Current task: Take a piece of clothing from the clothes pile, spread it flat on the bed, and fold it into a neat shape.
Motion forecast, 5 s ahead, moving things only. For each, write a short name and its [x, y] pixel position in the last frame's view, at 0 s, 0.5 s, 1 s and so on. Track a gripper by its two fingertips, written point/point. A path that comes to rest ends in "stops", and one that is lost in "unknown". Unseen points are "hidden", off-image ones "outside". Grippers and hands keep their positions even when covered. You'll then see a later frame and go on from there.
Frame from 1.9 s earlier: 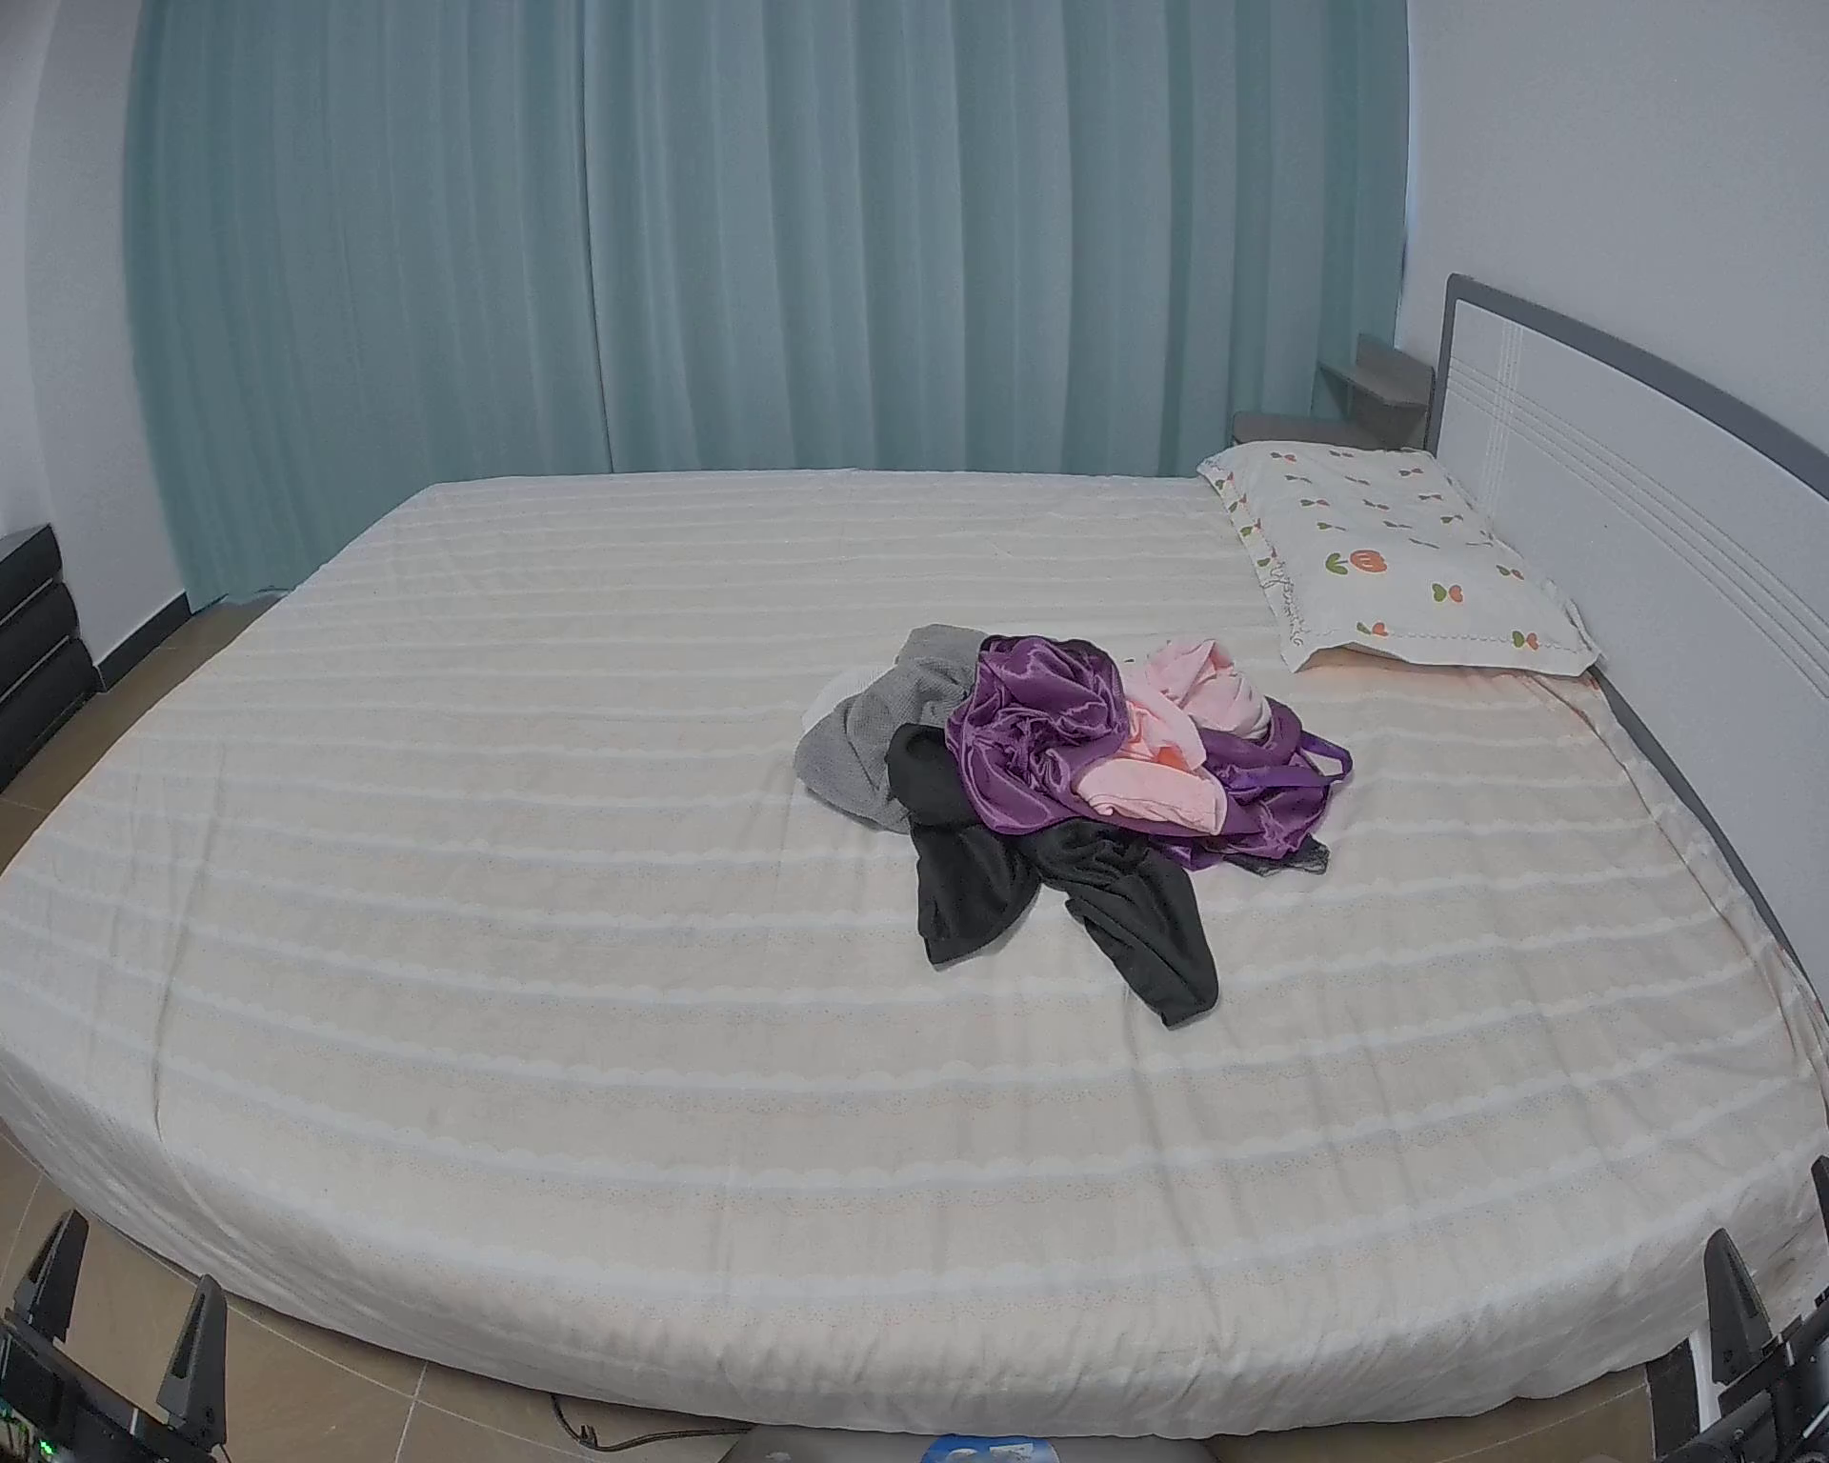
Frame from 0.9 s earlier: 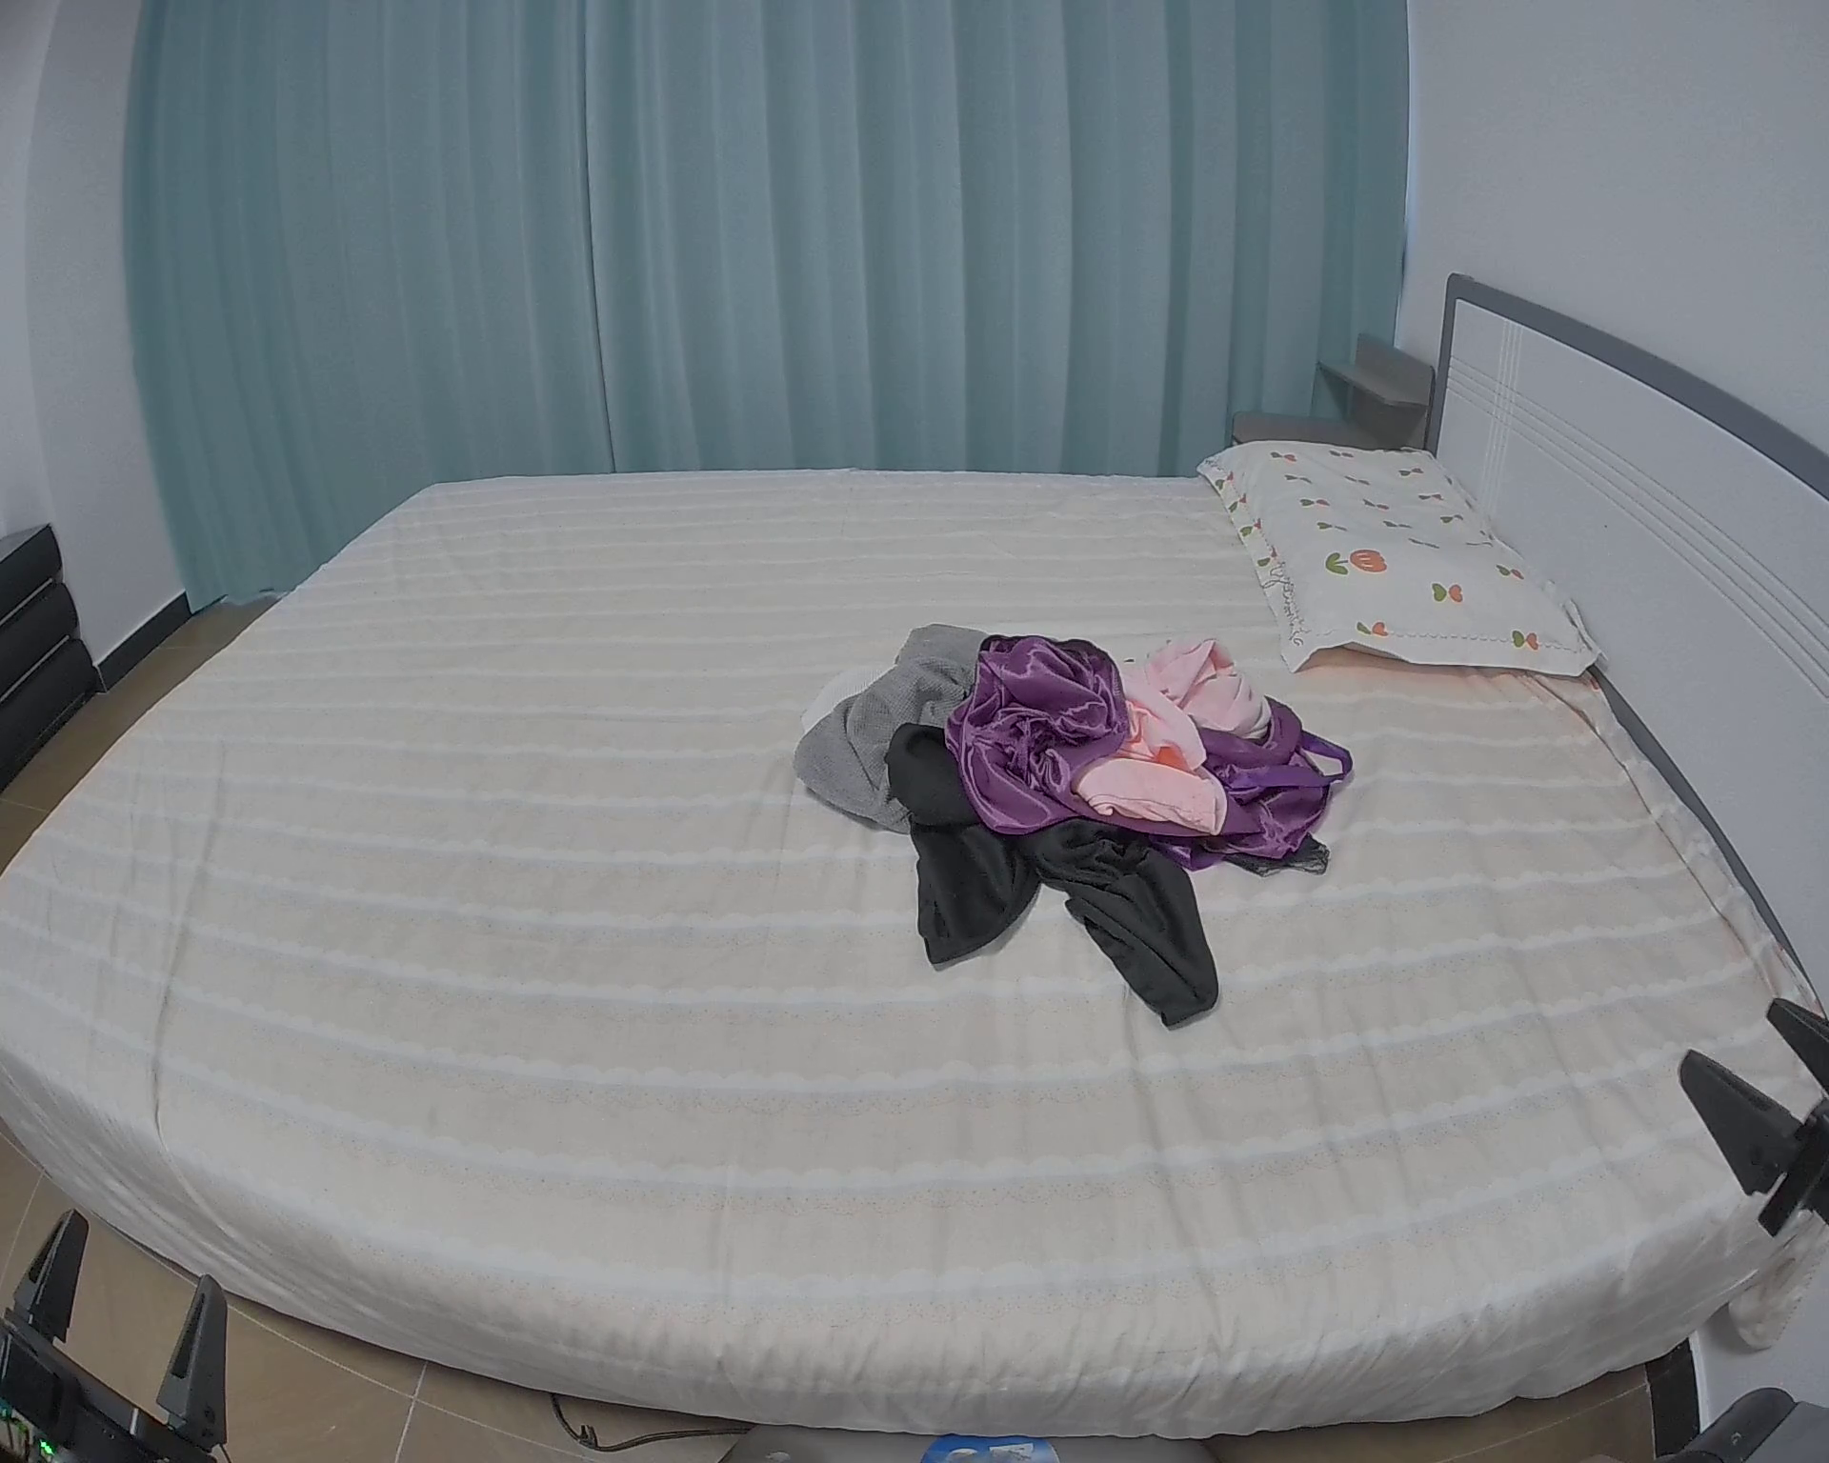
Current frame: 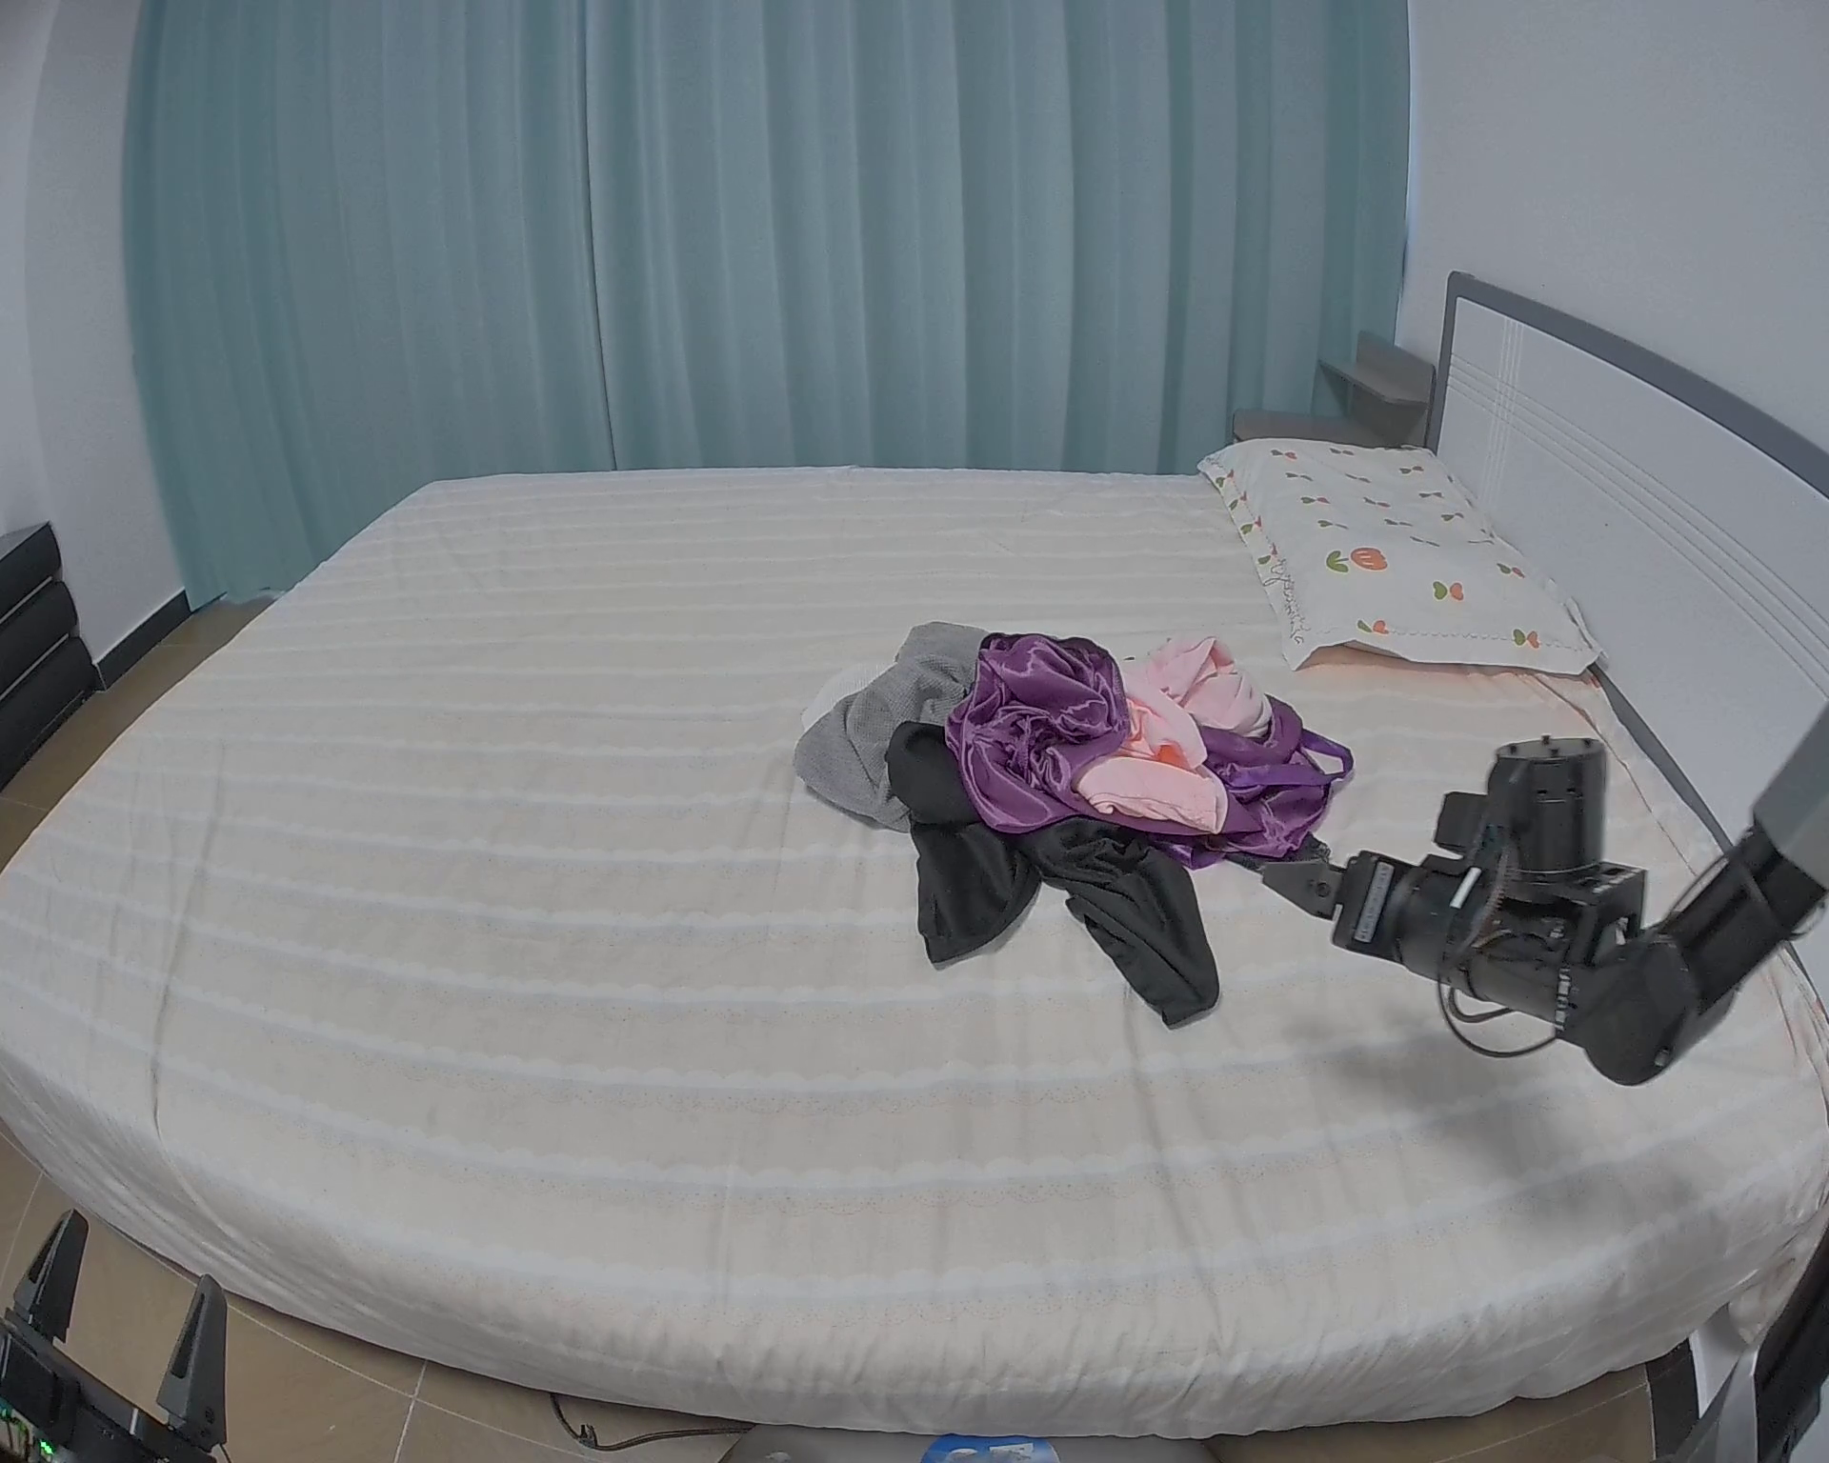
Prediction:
black shirt: [1046, 872] [1046, 872] [1046, 872] [1046, 863] [1046, 855] [1049, 846] [1096, 864] [1129, 850] [1140, 869] [1138, 888] [1137, 917]
robot's left gripper: [81, 1215]/[208, 1280] [81, 1215]/[208, 1280] [81, 1215]/[208, 1280] [81, 1215]/[208, 1280] [81, 1215]/[208, 1280] [81, 1215]/[208, 1280] [81, 1215]/[208, 1280] [82, 1215]/[212, 1283] [73, 1203]/[200, 1273] outside/[50, 1035] [196, 981]/[327, 1035]
robot's right gripper: [1274, 878]/[1379, 909] [1169, 914]/[1267, 945] [1137, 937]/[1233, 967] [1172, 957]/[1178, 959] [1185, 926]/[1191, 929] [1193, 851]/[1199, 855] [1220, 716]/[1225, 722] [1279, 653]/[1284, 659] [1299, 671]/[1302, 677] [1298, 692]/[1303, 698] [1297, 738]/[1302, 743]

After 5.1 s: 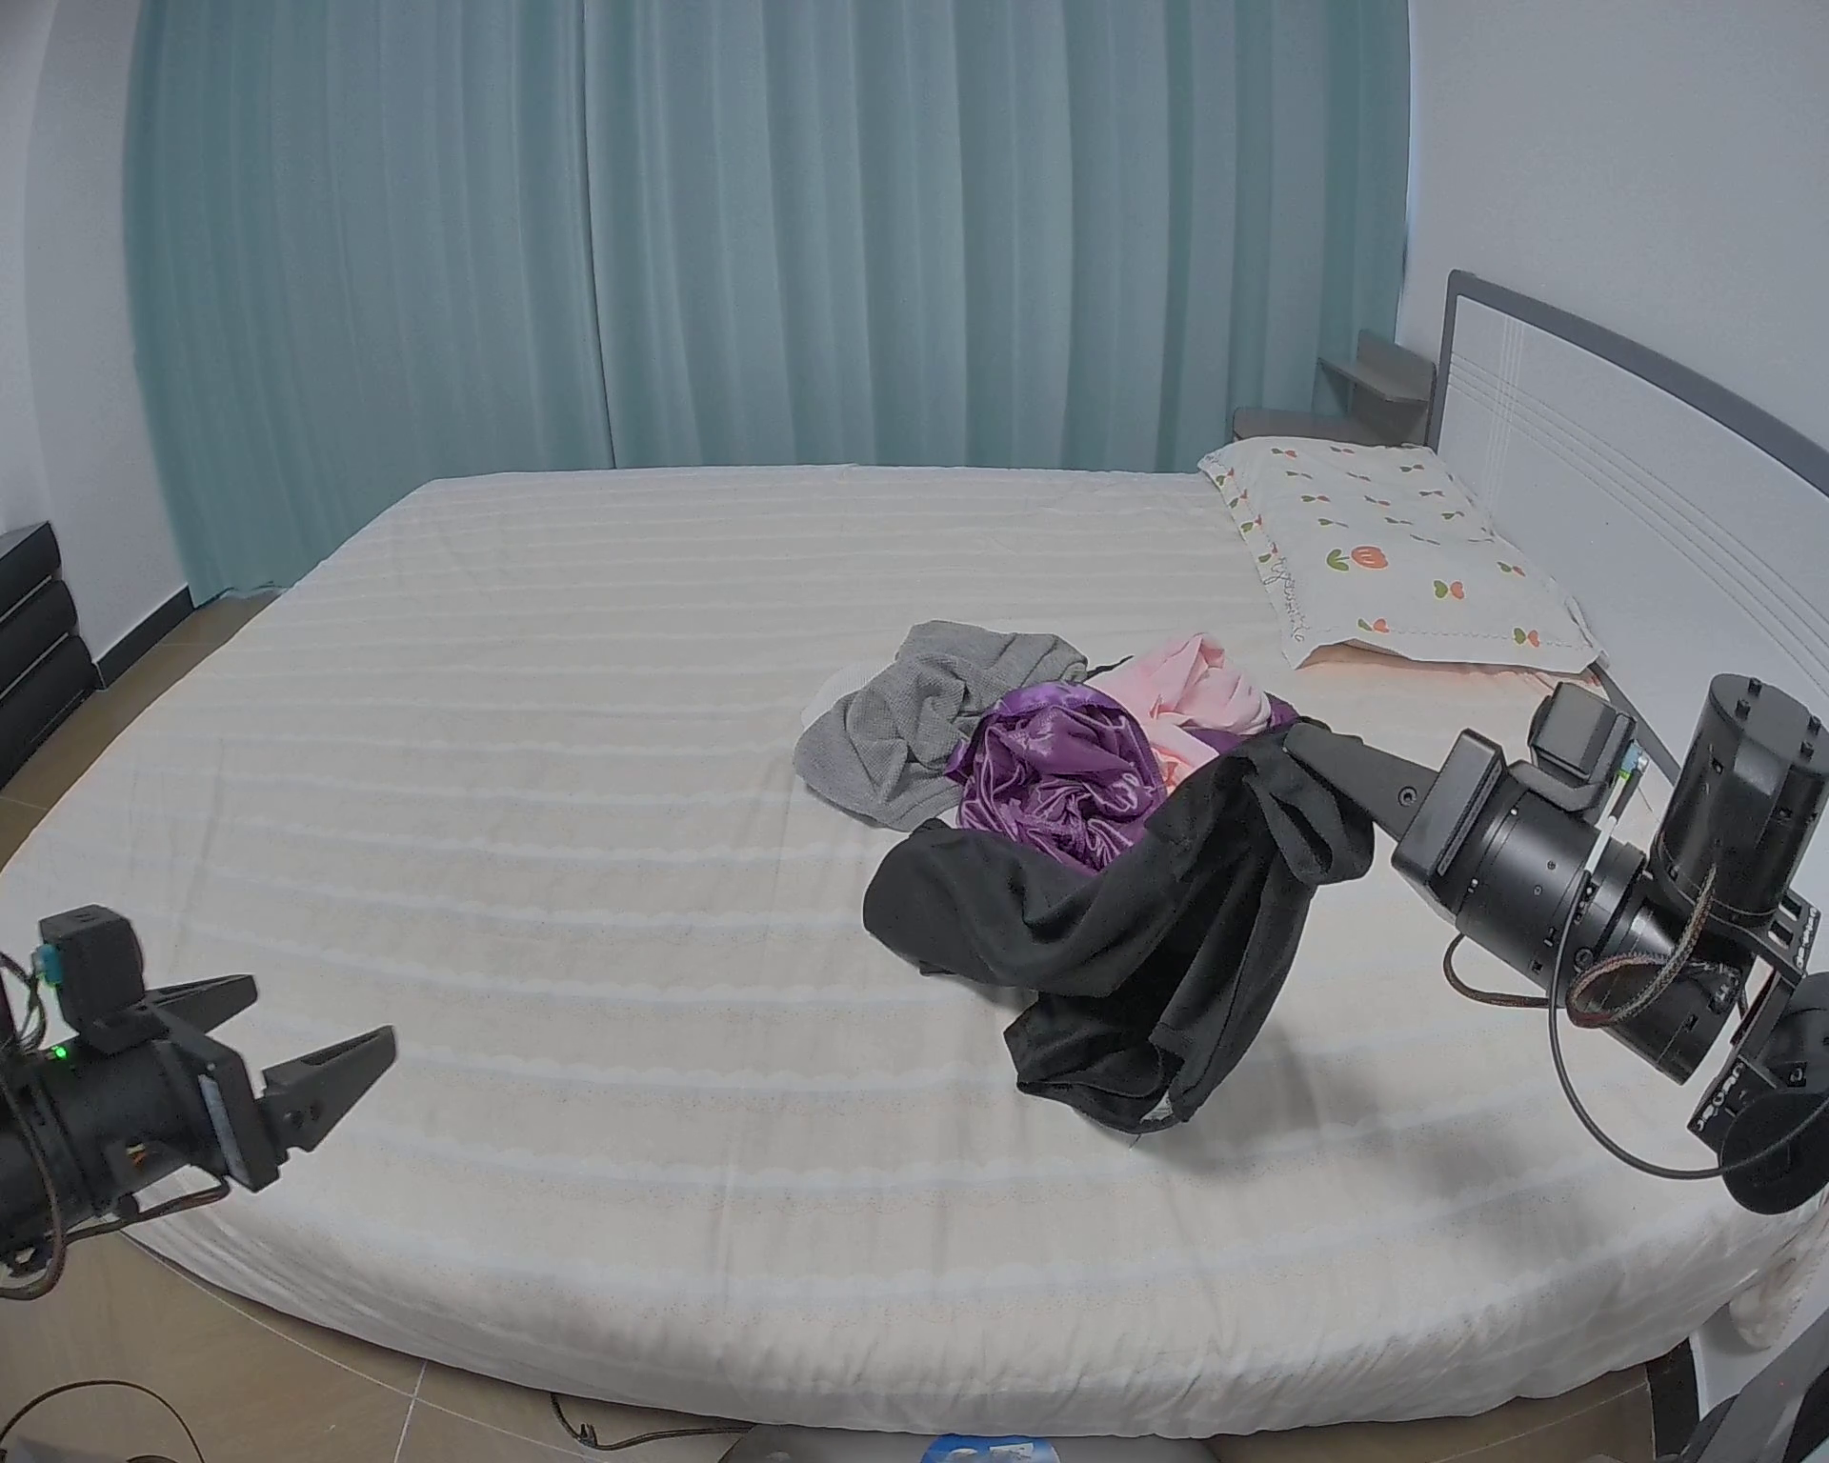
black shirt: [1137, 923] [1137, 923] [1137, 917] [1132, 902] [1122, 891] [1129, 903] [1137, 915] [1105, 934] [1046, 958] [986, 981] [981, 1000]
robot's left gripper: [248, 984]/[382, 1035] [508, 1007]/[652, 1050] [712, 1016]/[859, 1045] [790, 1016]/[930, 1043] [877, 962]/[1010, 985] [878, 942]/[1003, 957] [872, 976]/[885, 977] [763, 838]/[778, 834] [632, 667]/[647, 659] [660, 886]/[673, 878] [678, 988]/[692, 981]
robot's right gripper: [1298, 743]/[1303, 748] [1301, 739]/[1307, 745] [1301, 732]/[1306, 738] [1287, 723]/[1292, 729] [1255, 708]/[1260, 713] [1294, 661]/[1297, 667] [1341, 650]/[1345, 656] [1344, 587]/[1349, 593] [1356, 497]/[1361, 504] [1301, 818]/[1307, 823] [1322, 885]/[1327, 890]

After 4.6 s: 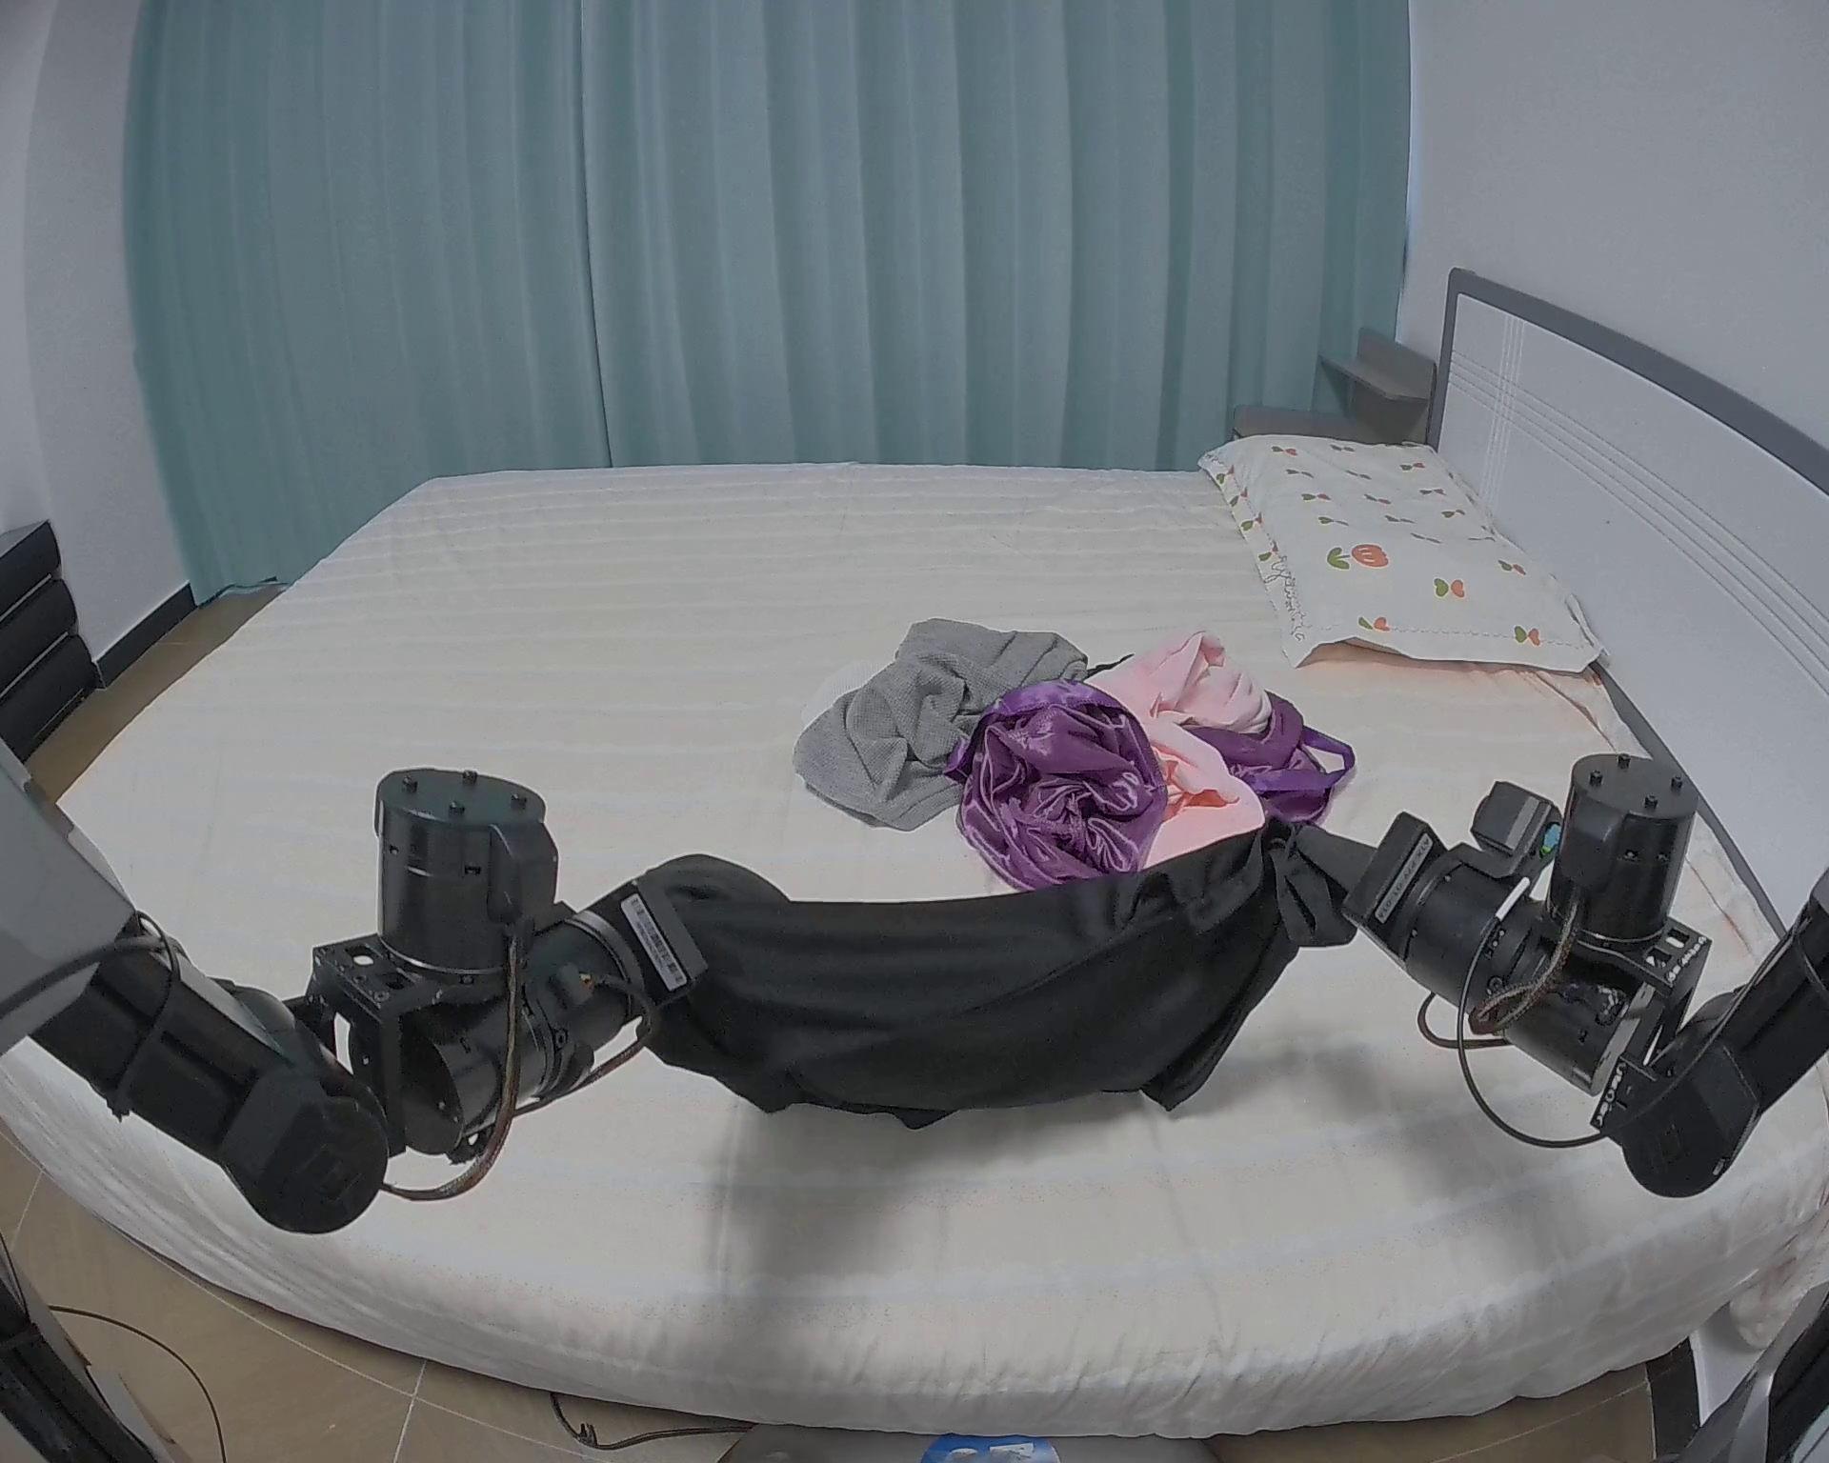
black shirt: [974, 986] [982, 1003] [989, 1015] [989, 1005] [996, 1003] [1017, 1007] [1029, 1016] [1033, 1021] [1036, 1024] [1041, 1027] [1058, 1032]
purple satin garment: [1103, 780] [1103, 777] [1103, 772] [1106, 762] [1148, 759] [1241, 757] [1331, 755] [1412, 754] [1484, 753] [1541, 752] [1558, 754]
robot's left gripper: [664, 923]/[678, 915] [678, 992]/[692, 985] [676, 994]/[691, 987] [679, 982]/[692, 974] [677, 977]/[691, 969] [678, 974]/[692, 967] [678, 974]/[692, 967] [678, 974]/[692, 966] [677, 973]/[690, 965] [677, 977]/[691, 969] [696, 984]/[710, 977]
robot's right gripper: [1304, 843]/[1310, 848] [1318, 891]/[1323, 895] [1312, 895]/[1318, 899] [1312, 889]/[1318, 894] [1311, 880]/[1316, 885] [1314, 859]/[1319, 865] [1313, 860]/[1317, 865] [1311, 861]/[1316, 867] [1312, 861]/[1317, 866] [1315, 861]/[1319, 866] [1359, 861]/[1364, 867]

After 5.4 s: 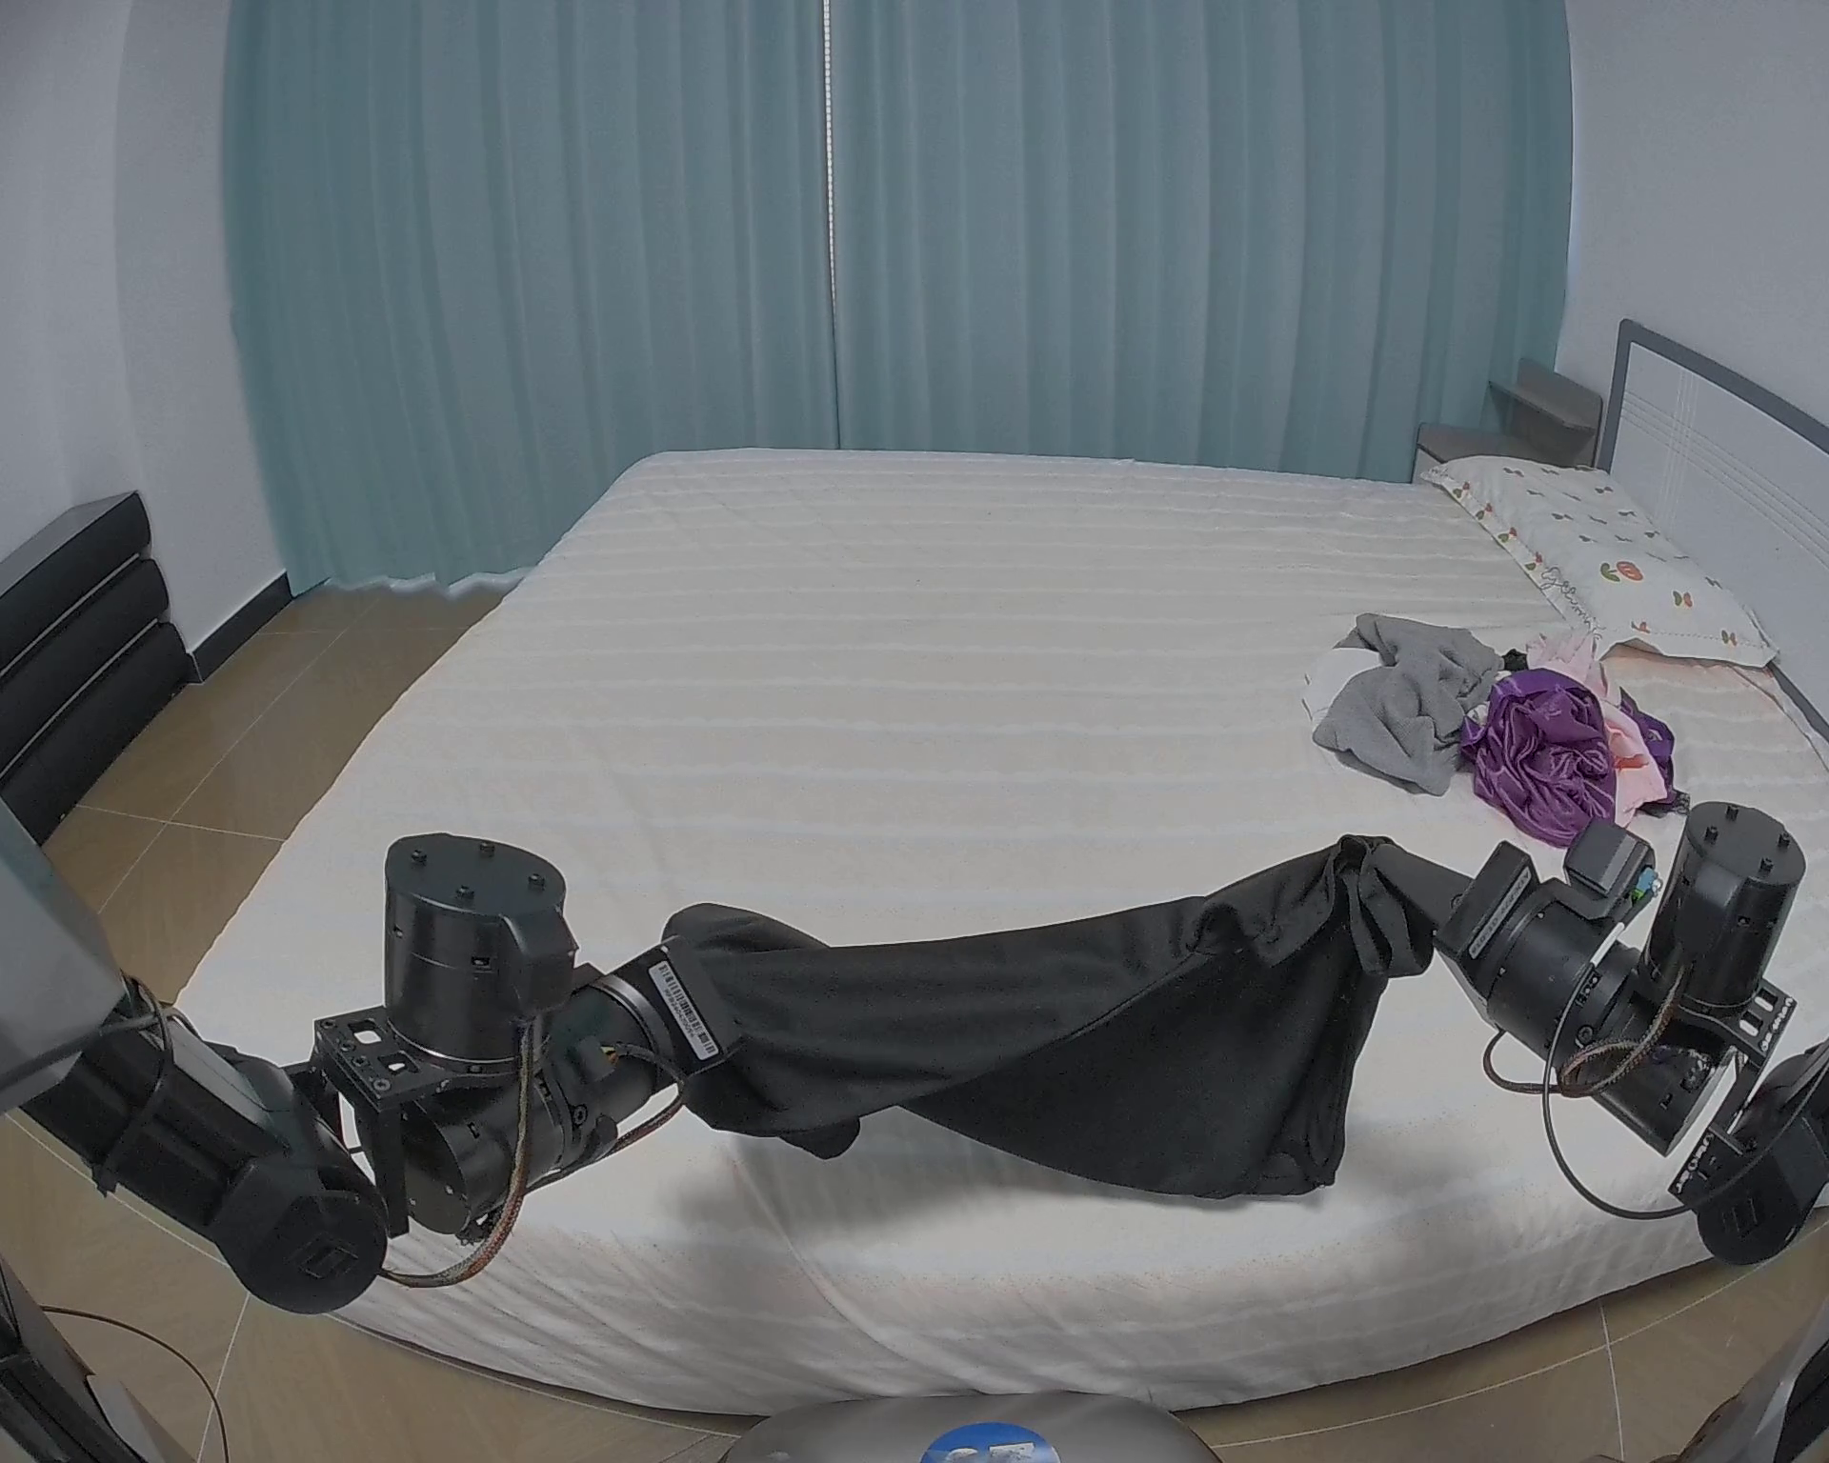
black shirt: [1072, 1032] [1073, 1019] [1073, 1016] [1069, 1023] [1091, 978] [1121, 910] [1102, 906] [1080, 929] [1052, 1035] [1042, 1048] [1037, 1043]
purple satin garment: [1558, 754] [1518, 753] [1486, 755] [1466, 752] [1456, 740] [1457, 744] [1462, 753] [1471, 767] [1492, 798] stops
robot's left gripper: [706, 981]/[721, 973] [726, 979]/[741, 972] [721, 988]/[736, 980] [702, 1018]/[717, 1012] [668, 1022]/[683, 1015] [631, 854]/[647, 843] [674, 821]/[689, 810] [727, 885]/[740, 875] [754, 955]/[765, 947] [686, 945]/[777, 863] [621, 906]/[711, 832]
robot's right gripper: [1381, 861]/[1385, 867] [1405, 828]/[1408, 834] [1422, 811]/[1425, 817] [1423, 841]/[1426, 847] [1494, 791]/[1496, 797] [1628, 491]/[1628, 501] [1465, 414]/[1469, 423] [1290, 555]/[1296, 561] [1208, 691]/[1218, 698] [1172, 669]/[1254, 736] [1233, 714]/[1306, 781]

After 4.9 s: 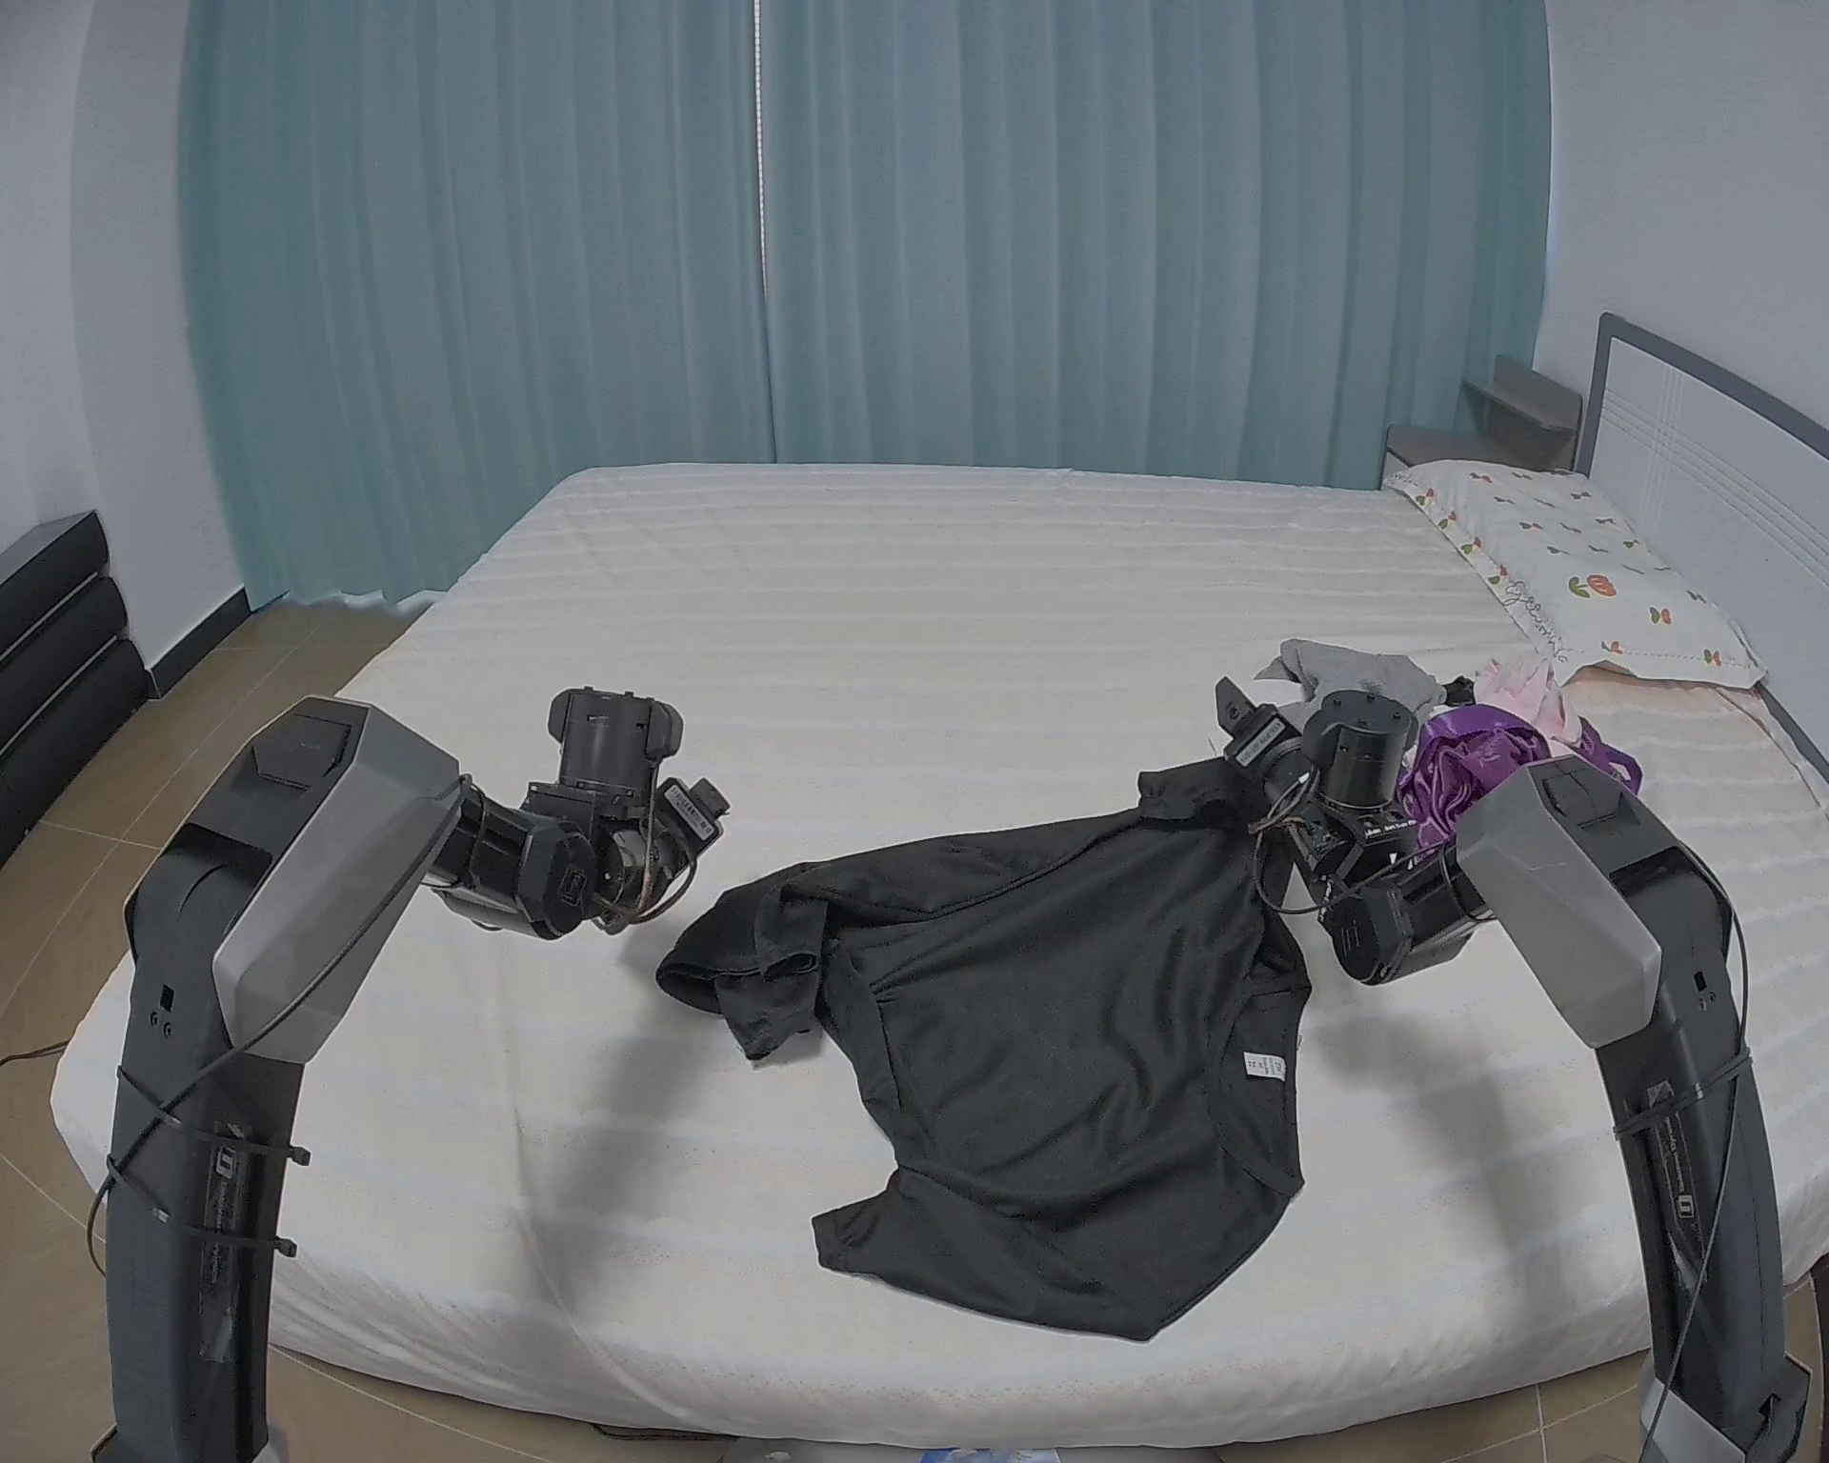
robot's left gripper: [631, 887]/[716, 806] [616, 949]/[707, 874] [630, 972]/[728, 888] [708, 978]/[812, 898] [793, 936]/[804, 928] [710, 840]/[715, 836] [657, 753]/[662, 748] [614, 833]/[696, 757] [587, 934]/[676, 855] [650, 1025]/[750, 943] [683, 1028]/[781, 951]
robot's right gripper: [1230, 692]/[1303, 760] [1231, 756]/[1301, 825] [1276, 781]/[1339, 858] [1319, 851]/[1378, 936] [1315, 880]/[1370, 968] [1311, 891]/[1367, 978] [1303, 908]/[1360, 992] [1296, 918]/[1353, 1001] [1299, 929]/[1356, 1012] [1294, 943]/[1352, 1026] [1293, 942]/[1350, 1027]

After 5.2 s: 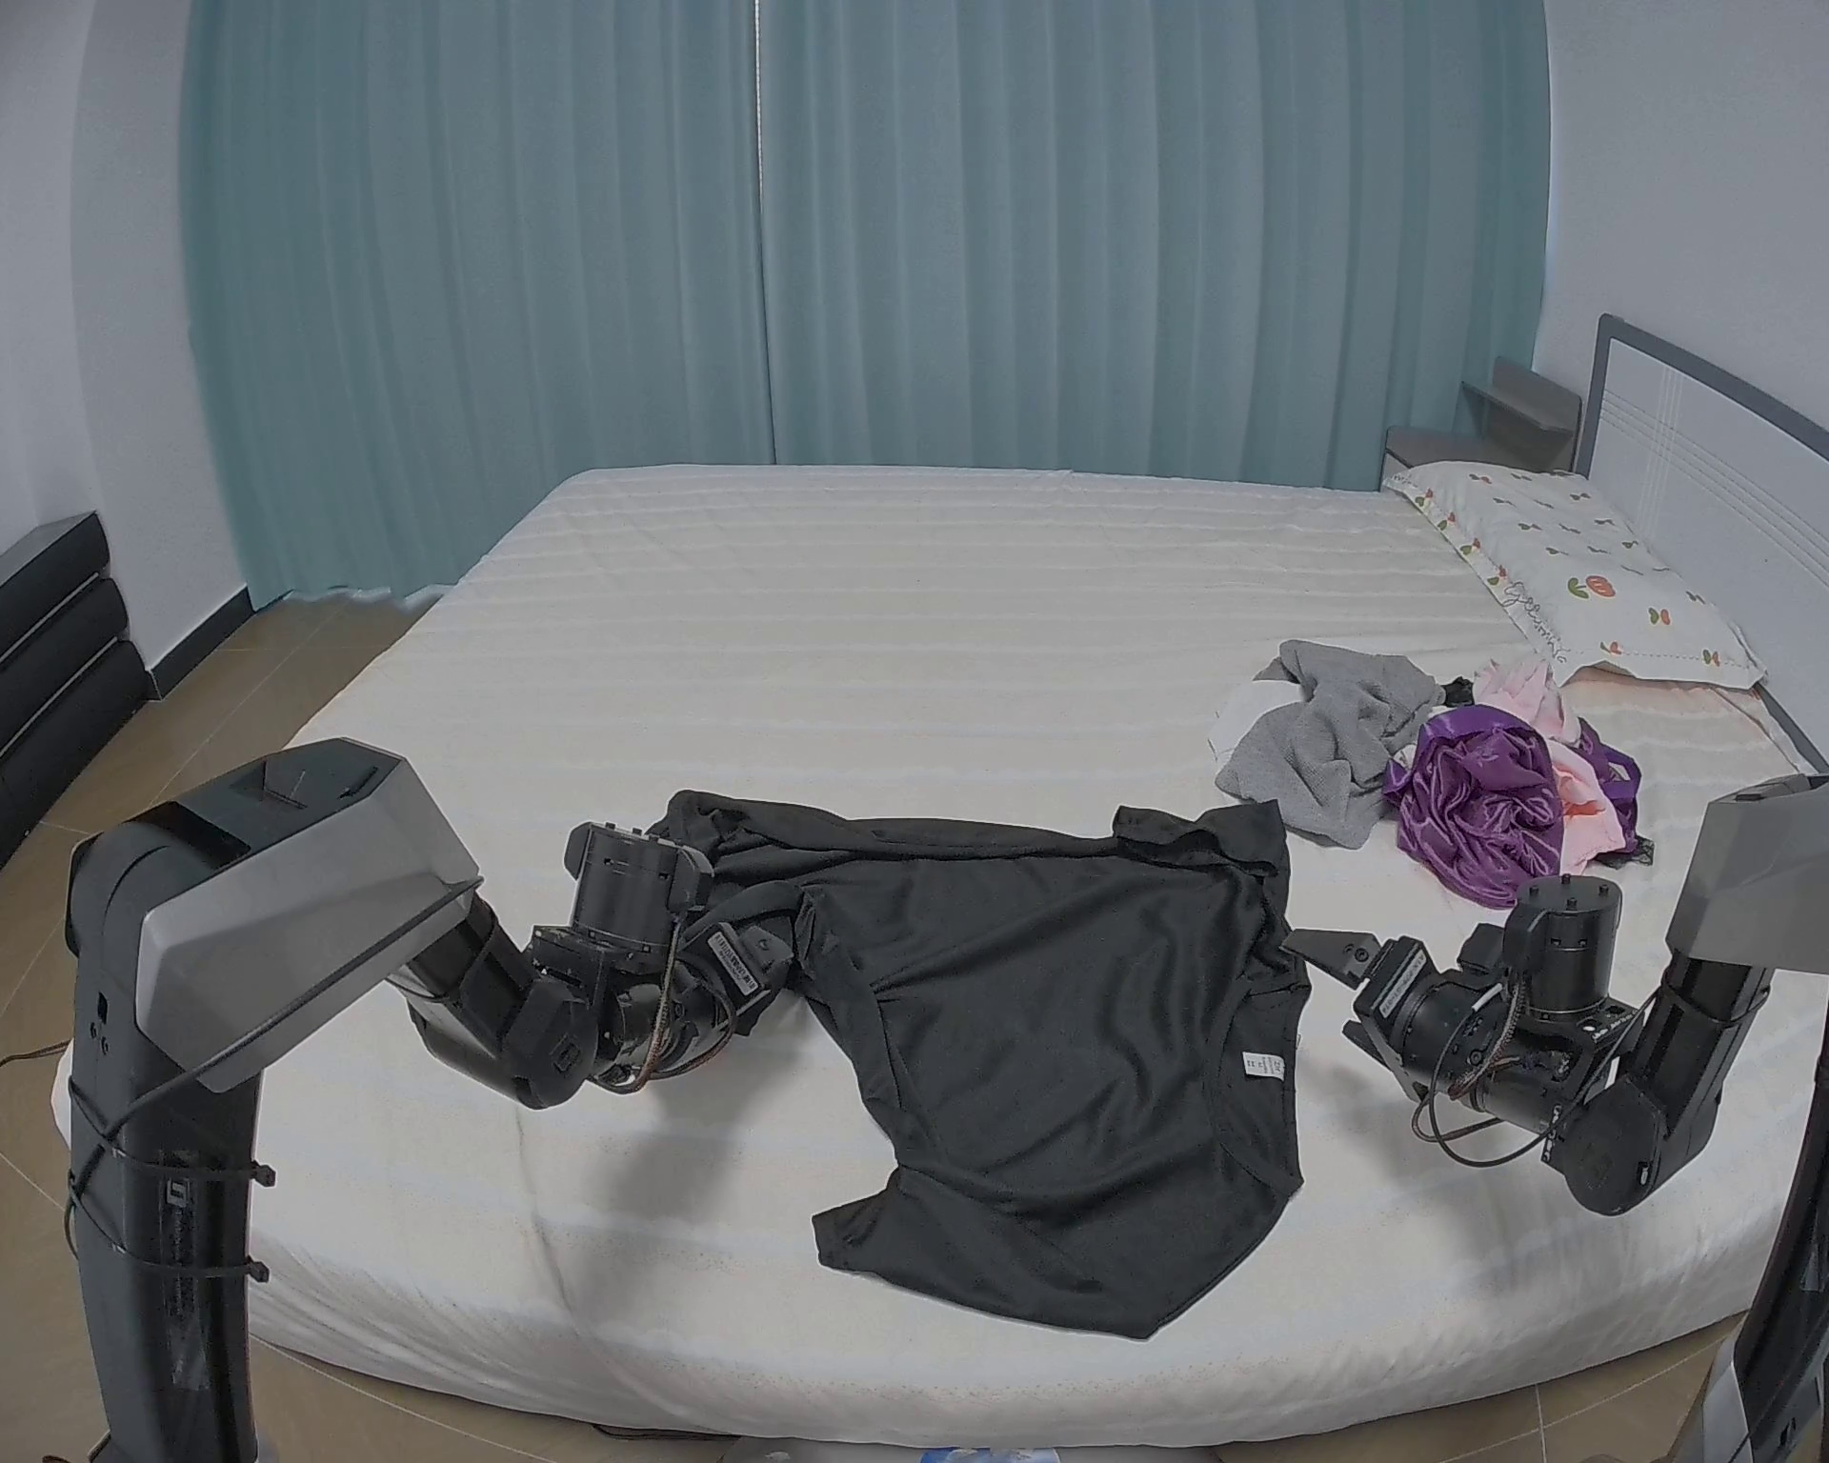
black shirt: [1015, 1029] [1012, 1029] [994, 1029] [977, 1029] [977, 1029] [977, 1021] [975, 1009] [976, 999] [967, 1008] stops
robot's left gripper: [684, 1025]/[779, 951] [669, 1016]/[674, 1011] [536, 1046]/[541, 1042] [443, 1031]/[448, 1027] [441, 1037]/[446, 1033] [442, 1072]/[447, 1068] [445, 1104]/[450, 1100] [473, 1127]/[479, 1124] [442, 1160]/[551, 1102] [468, 1159]/[563, 1086] [474, 1192]/[558, 1108]
robot's right gripper: [1292, 944]/[1349, 1028] [1285, 954]/[1343, 1037] [1259, 1012]/[1324, 1089] [1246, 1076]/[1320, 1148] [1251, 1155]/[1285, 1177] [1348, 1080]/[1352, 1084] [1406, 955]/[1410, 959] [1388, 926]/[1393, 931] [1365, 915]/[1430, 992] [1358, 995]/[1425, 1070] [1259, 1109]/[1338, 1176]

